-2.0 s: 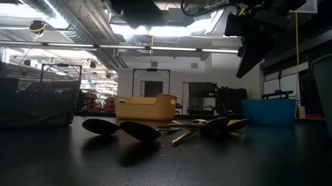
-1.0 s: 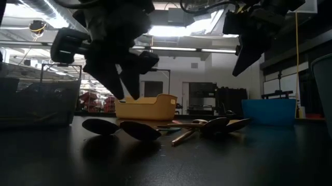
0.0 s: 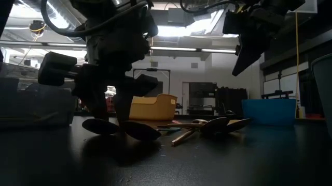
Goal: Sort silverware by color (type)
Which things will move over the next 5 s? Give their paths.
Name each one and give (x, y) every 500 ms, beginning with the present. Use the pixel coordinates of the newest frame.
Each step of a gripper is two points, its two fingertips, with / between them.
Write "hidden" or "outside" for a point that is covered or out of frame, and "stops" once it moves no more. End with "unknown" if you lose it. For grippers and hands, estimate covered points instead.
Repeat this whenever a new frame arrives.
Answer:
silver spoon: (105, 127) (122, 125) (139, 122) (162, 111) (188, 90) (209, 54) (213, 35) hidden hidden hidden hidden
left gripper: (105, 130)/(123, 131) (114, 130)/(124, 130) (126, 127)/(130, 127) (150, 117)/(154, 115) (180, 94)/(183, 91) (210, 53)/(212, 50) (221, 29)/(223, 25) outside outside outside outside
right gripper: (232, 74)/(235, 75) (232, 74)/(235, 75) (231, 73)/(234, 75) (228, 71)/(231, 73) (225, 69)/(227, 71) (225, 61)/(228, 64) (230, 49)/(232, 51) (232, 36)/(234, 39) (236, 26)/(238, 29) (238, 24)/(240, 26) (239, 22)/(241, 25)

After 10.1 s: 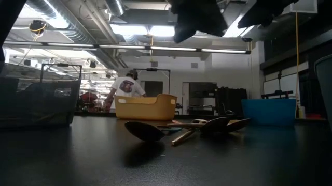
gold spoon: (209, 125) (209, 125) (209, 125) (209, 125) (209, 125) (209, 125) (223, 124) (229, 124) (226, 90) (157, 23) (89, 25)
pink-handled spoon: (222, 126) (222, 126) (222, 126) (222, 126) (222, 126) (222, 126) (228, 126) (232, 126) stops
left gripper: (221, 36)/(226, 28) (199, 51)/(205, 41) (176, 102)/(186, 92) (181, 116)/(190, 107) (186, 130)/(194, 122) (186, 131)/(193, 126) (185, 131)/(190, 128) (185, 131)/(190, 129) (183, 94)/(188, 91) (125, 21)/(130, 19) (56, 5)/(59, 4)
right gripper: (238, 26)/(240, 28) (234, 38)/(237, 40) stops

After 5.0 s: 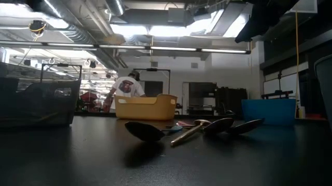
gold spoon: (89, 25) (43, 44) (33, 67) (34, 106) (34, 118) stops
left gripper: (56, 5)/(59, 4) outside outside outside outside outside outside outside (135, 28)/(142, 18) (158, 52)/(167, 41) (169, 81)/(180, 70)

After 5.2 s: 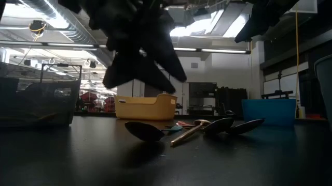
blue-handled spoon: (151, 131) (151, 131) (151, 131) (154, 131) (161, 132) (164, 132) (175, 133) (185, 134) (181, 133) (178, 132) (165, 130)
copper-gold spoon: (190, 132) (190, 132) (190, 132) (191, 132) (194, 132) (195, 132) (199, 132) (203, 132) (207, 132) (210, 132) (211, 132)
dark metal spoon: (210, 127) (210, 127) (210, 127) (210, 127) (210, 127) (211, 127) (212, 127) (213, 127) (225, 127) (233, 127) (235, 128)
pink-handled spoon: (232, 127) (232, 127) (232, 127) (232, 127) (232, 127) (232, 127) (233, 127) (234, 127) (242, 127) (246, 127) (248, 127)
left gripper: (173, 93)/(185, 81) (169, 104)/(179, 94) (164, 107)/(176, 98) (164, 115)/(175, 107) (169, 130)/(179, 122) (173, 136)/(182, 128) (181, 138)/(191, 130) (187, 140)/(198, 131) (188, 141)/(195, 135) (188, 140)/(193, 134) (171, 135)/(176, 130)

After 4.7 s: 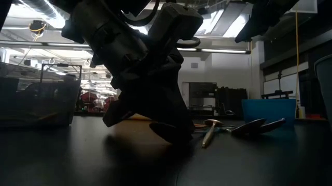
blue-handled spoon: (177, 132) (158, 129) (154, 129) (153, 128) (153, 128) (150, 111) (161, 70) (185, 57) (194, 40) (196, 36) (195, 36)
left gripper: (187, 139)/(192, 133) (160, 132)/(166, 129) (155, 131)/(162, 128) (154, 133)/(164, 129) (155, 134)/(162, 130) (153, 119)/(158, 116) (167, 77)/(172, 73) (183, 61)/(187, 58) (194, 43)/(198, 39) (197, 39)/(200, 36) (195, 39)/(198, 35)
right gripper: (234, 40)/(237, 43) (234, 40)/(237, 43) (234, 40)/(237, 43) (234, 40)/(237, 43) (234, 40)/(237, 43) (234, 40)/(237, 43) (233, 38)/(236, 41) (225, 28)/(226, 33) (209, 21)/(211, 28) (200, 25)/(202, 32) (196, 26)/(198, 32)

